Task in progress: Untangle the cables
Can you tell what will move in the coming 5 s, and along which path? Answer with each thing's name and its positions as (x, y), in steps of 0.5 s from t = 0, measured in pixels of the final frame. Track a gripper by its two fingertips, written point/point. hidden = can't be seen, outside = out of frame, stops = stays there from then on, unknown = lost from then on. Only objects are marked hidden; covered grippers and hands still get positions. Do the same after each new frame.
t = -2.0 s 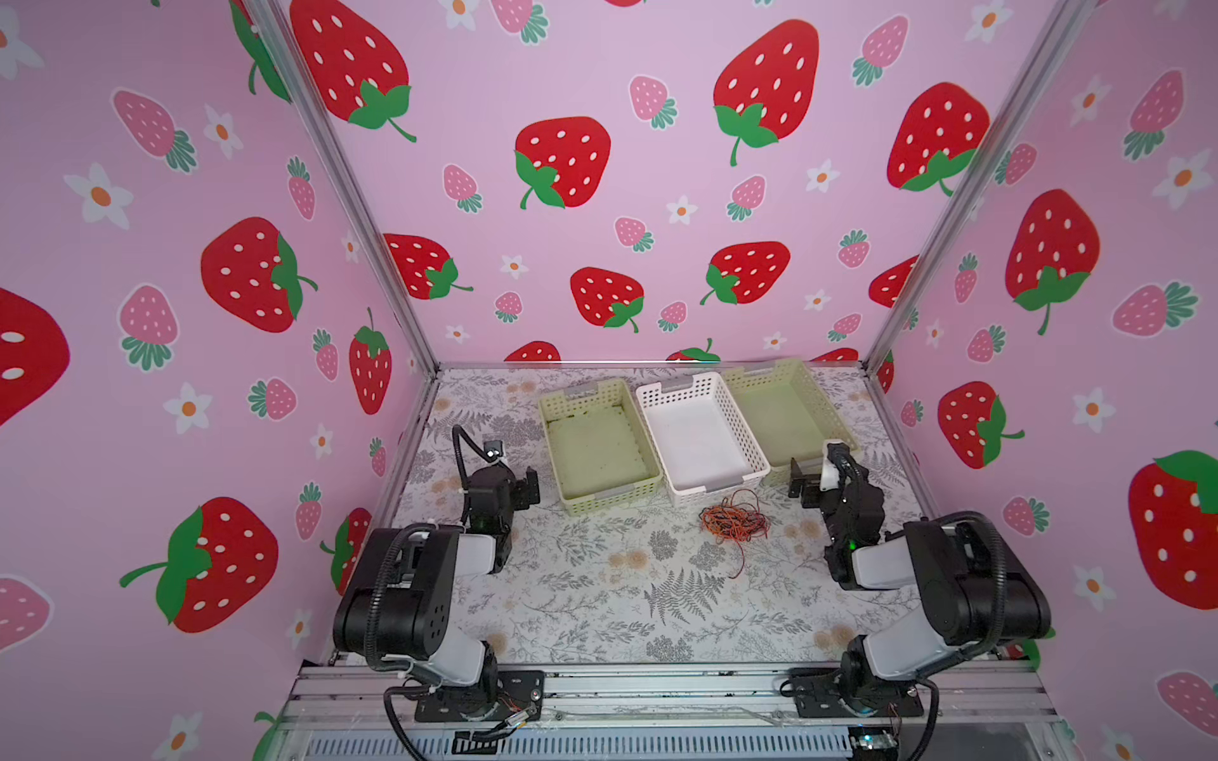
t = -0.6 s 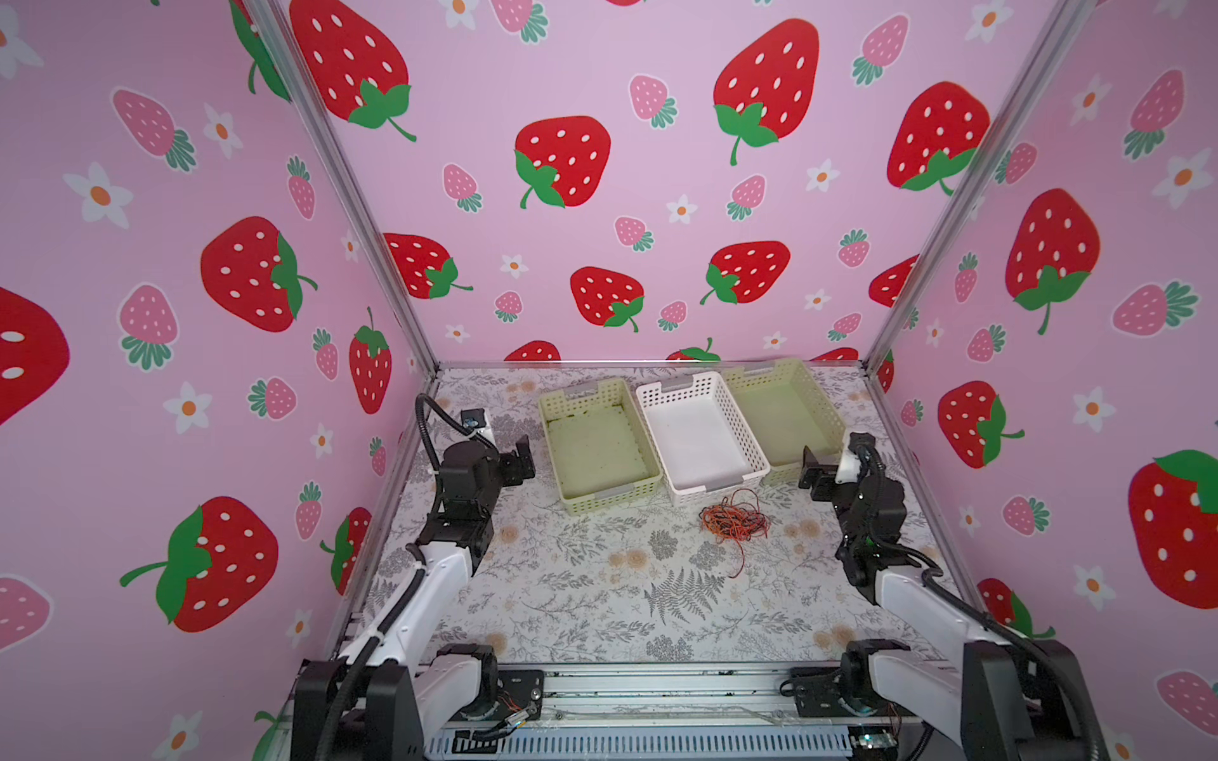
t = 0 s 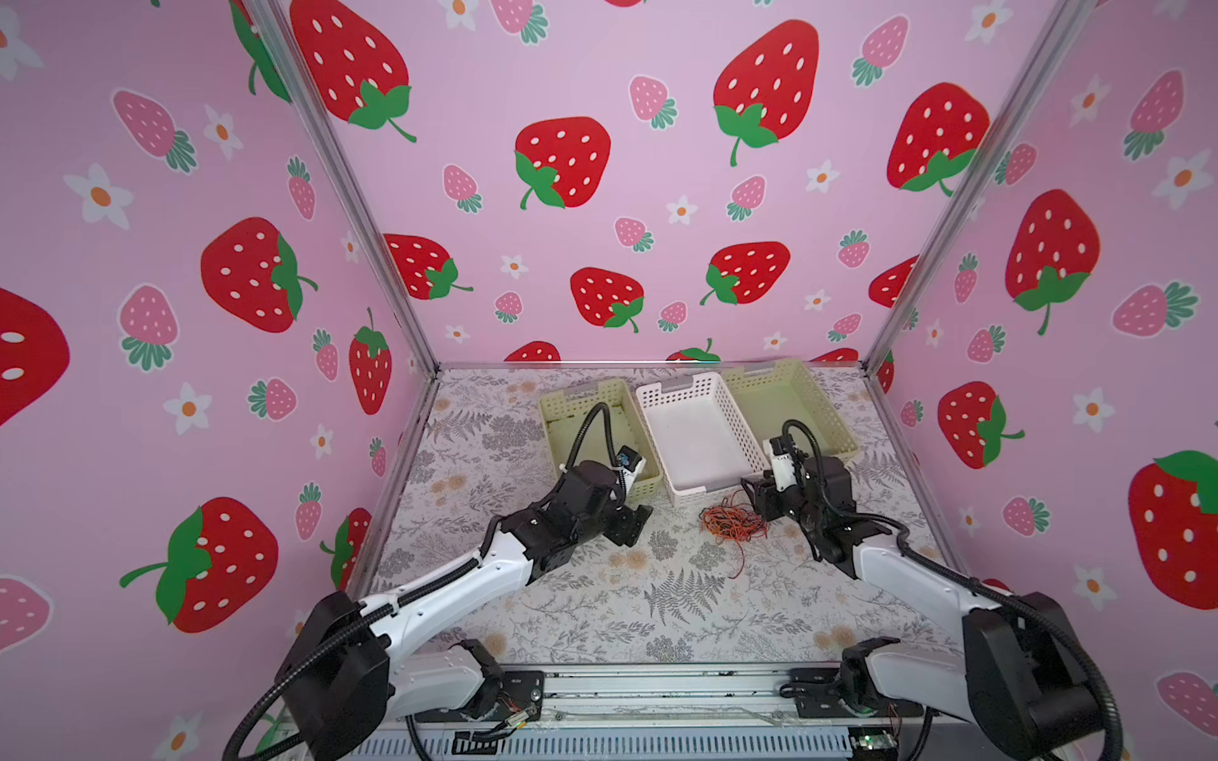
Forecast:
tangled red, orange and black cables: (733, 521) (733, 521) (733, 521) (733, 519) (734, 511) (738, 502) (729, 505) (718, 511) (712, 516) (712, 516) (686, 507)
thin red cable: (737, 519) (737, 519) (737, 519) (738, 516) (742, 502) (742, 487) (733, 492) (723, 499) (717, 506) (716, 506) (701, 490)
robot's left gripper: (617, 488)/(649, 509) (661, 501)/(688, 527) (678, 500)/(701, 523) (689, 499)/(713, 527) (701, 500)/(721, 533) (715, 488)/(732, 520) (693, 485)/(714, 523) (673, 484)/(693, 517) (691, 495)/(708, 523) (697, 506)/(706, 519) (682, 508)/(683, 509)
robot's right gripper: (744, 478)/(765, 472) (741, 487)/(762, 482) (742, 498)/(754, 496) (750, 492)/(750, 492) (755, 472)/(756, 472) (749, 454)/(749, 454) (744, 457)/(745, 457) (734, 466)/(734, 466) (722, 480)/(722, 480) (717, 481)/(717, 481) (735, 475)/(735, 475)

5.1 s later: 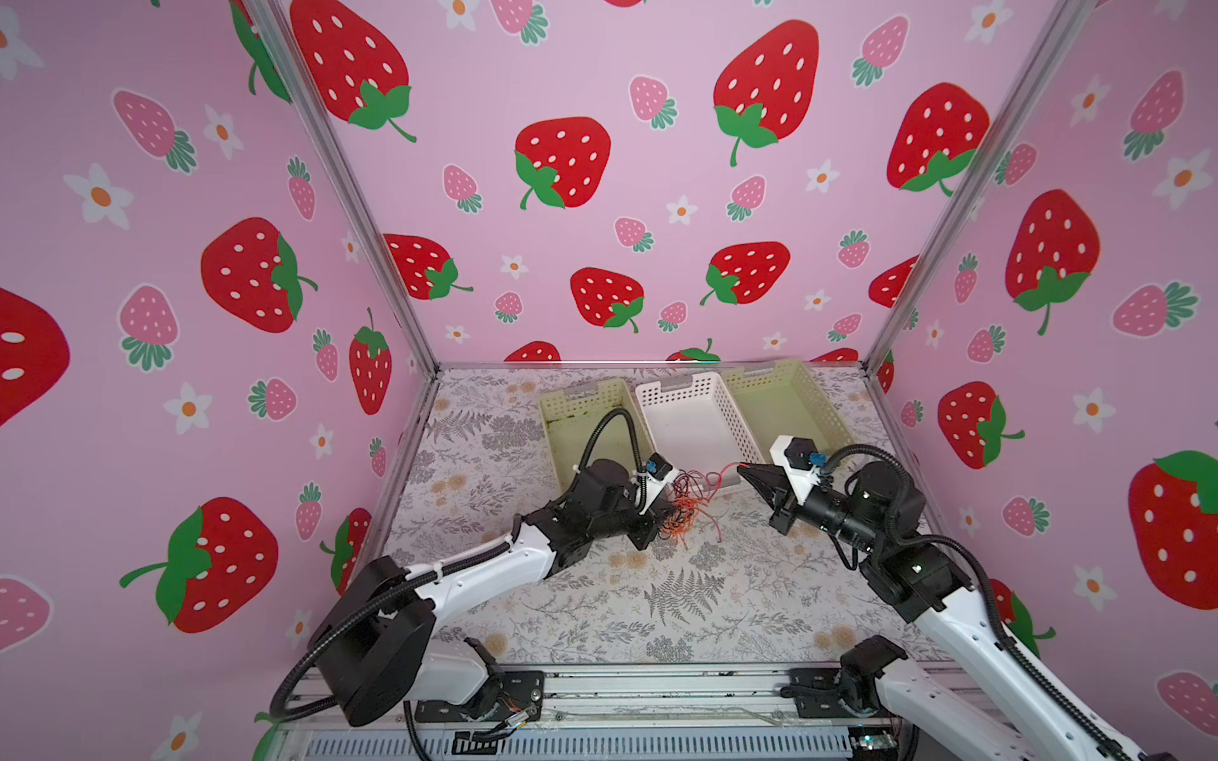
tangled red, orange and black cables: (681, 506) (644, 516) (626, 527) (612, 531) (608, 532) (601, 533) (596, 534) (588, 535) (578, 535) (582, 542) (584, 546)
thin red cable: (698, 487) (686, 497) (694, 504) (692, 508) (688, 508) (693, 508) (706, 511) (734, 515) (772, 520) (764, 505) (741, 482)
robot's left gripper: (673, 507)/(673, 508) (625, 518)/(626, 519) (610, 530)/(610, 530) (601, 539)/(601, 539) (589, 531)/(589, 531) (583, 529)/(584, 529) (577, 531)/(577, 531) (556, 528)/(557, 528) (551, 530)/(551, 530) (570, 540)/(571, 540) (571, 541)/(572, 542)
robot's right gripper: (741, 471)/(741, 471) (780, 458)/(780, 458) (810, 481)/(810, 481) (810, 499)/(810, 499) (822, 497)/(822, 497) (836, 498)/(836, 498) (859, 499)/(859, 499) (884, 500)/(884, 500) (891, 491)/(891, 491) (836, 440)/(836, 440) (787, 366)/(787, 366)

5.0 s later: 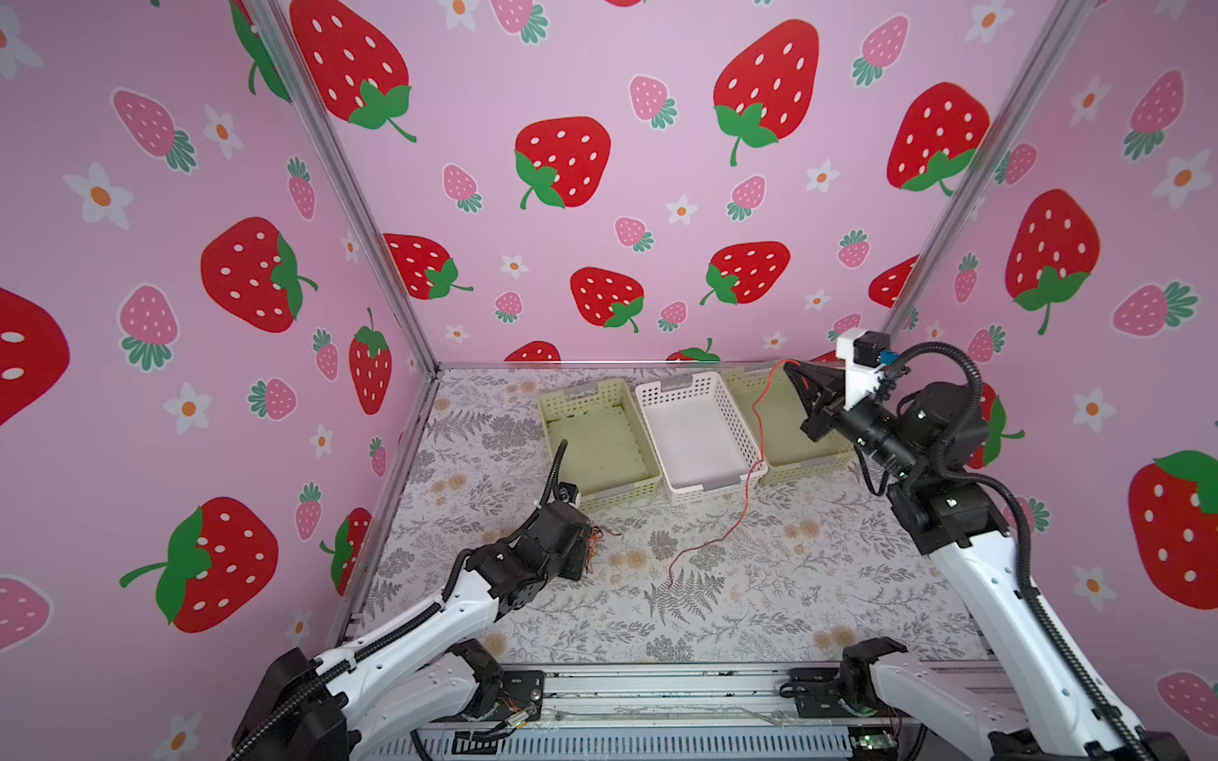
tangled red, orange and black cables: (584, 546) (584, 548) (585, 548) (586, 550) (586, 550) (588, 549) (592, 548) (607, 548) (617, 546) (607, 535) (613, 533)
thin red cable: (746, 489) (668, 384) (627, 436) (619, 447) stops
robot's left gripper: (571, 541)/(572, 542) (570, 544)/(571, 545) (569, 547)/(570, 547) (570, 549)/(570, 549) (572, 550)/(572, 550) (572, 551)/(573, 551) (578, 550)/(578, 550) (597, 545)/(598, 545) (606, 544)/(607, 544) (595, 532)/(596, 532) (597, 528)/(597, 528)
robot's right gripper: (792, 372)/(792, 372) (713, 300)/(713, 300) (634, 362)/(634, 362) (604, 395)/(604, 395) (578, 416)/(578, 416) (573, 422)/(593, 400) (606, 423)/(628, 397) (660, 543)/(669, 517) (634, 525)/(639, 508) (654, 504)/(654, 504) (688, 494)/(689, 493)

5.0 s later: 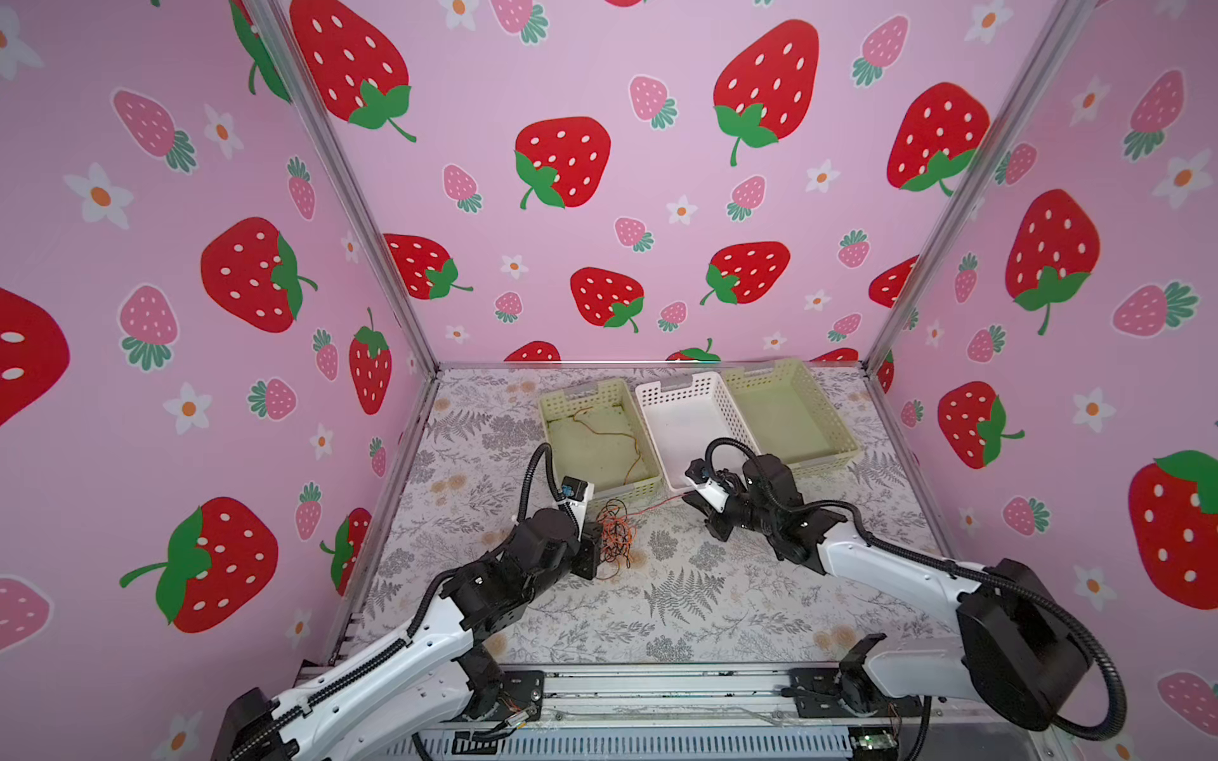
tangled red, orange and black cables: (613, 533) (619, 535) (624, 538) (632, 538) (639, 535) stops
robot's left gripper: (597, 528)/(597, 528) (606, 529)/(606, 530) (614, 533)/(615, 533) (605, 551)/(615, 555) (604, 552)/(622, 559) (610, 534)/(624, 541) (613, 544)/(626, 551) (591, 541)/(617, 552) (613, 549)/(637, 571) (613, 528)/(641, 553) (631, 530)/(643, 543)
robot's right gripper: (688, 494)/(689, 493) (697, 496)/(697, 496) (702, 501)/(702, 501) (708, 505)/(708, 505) (710, 505)/(710, 505) (711, 505)/(711, 505) (712, 506)/(712, 506) (715, 502)/(715, 502) (713, 506)/(713, 506) (708, 516)/(708, 516) (705, 518)/(705, 518)

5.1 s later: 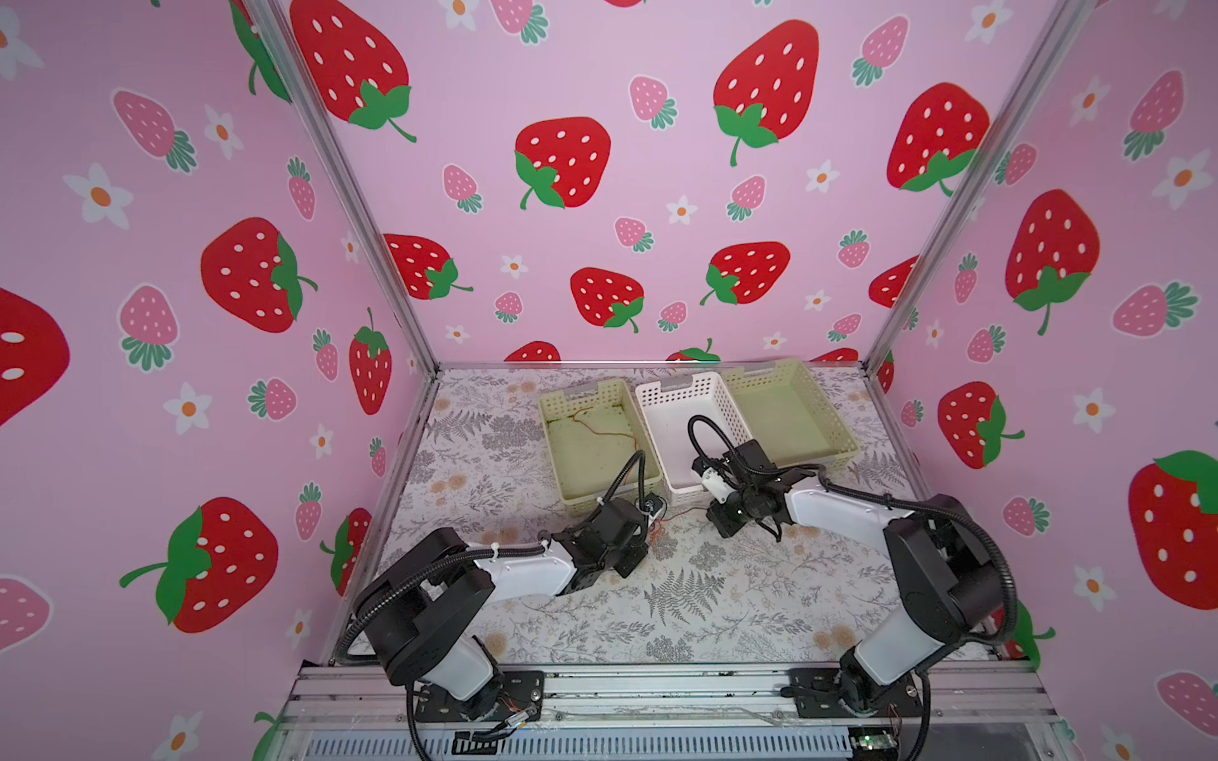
tangled red, orange and black cables: (641, 531) (639, 527) (646, 528) (660, 533) (714, 511) (705, 521) (677, 541) (658, 557) (658, 561) (655, 559) (613, 527)
robot's left gripper: (635, 534)/(638, 537) (633, 528)/(633, 528) (640, 542)/(640, 542) (651, 538)/(652, 540) (627, 556)/(633, 562) (633, 525)/(650, 543) (629, 513)/(650, 532) (657, 520)/(679, 540) (667, 530)/(689, 549) (670, 540)/(673, 542) (609, 507)/(610, 507)
robot's right gripper: (708, 513)/(708, 512) (736, 479)/(736, 479) (757, 476)/(757, 475) (779, 467)/(779, 467) (811, 436)/(811, 436) (757, 445)/(758, 444) (715, 495)/(715, 494) (702, 515)/(702, 514) (691, 522)/(691, 522) (691, 521)/(691, 521) (708, 523)/(708, 523)

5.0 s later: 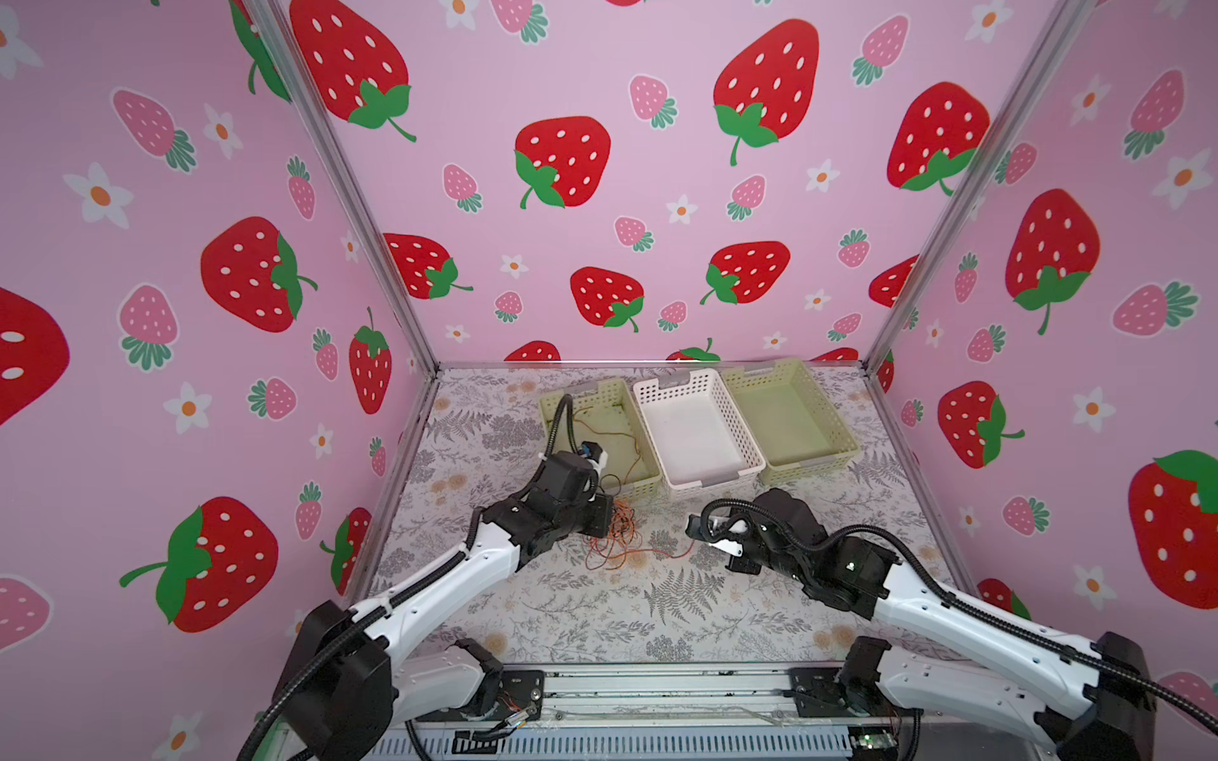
tangled red, orange and black cables: (613, 527) (558, 510) (561, 522) (565, 535) (569, 544) (569, 547) (565, 549) (565, 549) (585, 543) (598, 541) (599, 542)
robot's left gripper: (609, 507)/(610, 507) (532, 499)/(532, 499) (536, 514)/(537, 513) (539, 532)/(540, 532) (510, 567)/(524, 555) (500, 539)/(529, 524) (540, 543)/(572, 541) (550, 545)/(576, 545) (553, 532)/(556, 531) (529, 539)/(536, 537) (553, 529)/(595, 524)
robot's right gripper: (708, 523)/(708, 523) (731, 509)/(731, 508) (764, 487)/(765, 487) (763, 491)/(763, 490) (741, 506)/(741, 506) (739, 507)/(739, 507) (739, 507)/(739, 507) (738, 504)/(738, 504) (782, 483)/(783, 483) (812, 467)/(812, 467) (781, 476)/(782, 475)

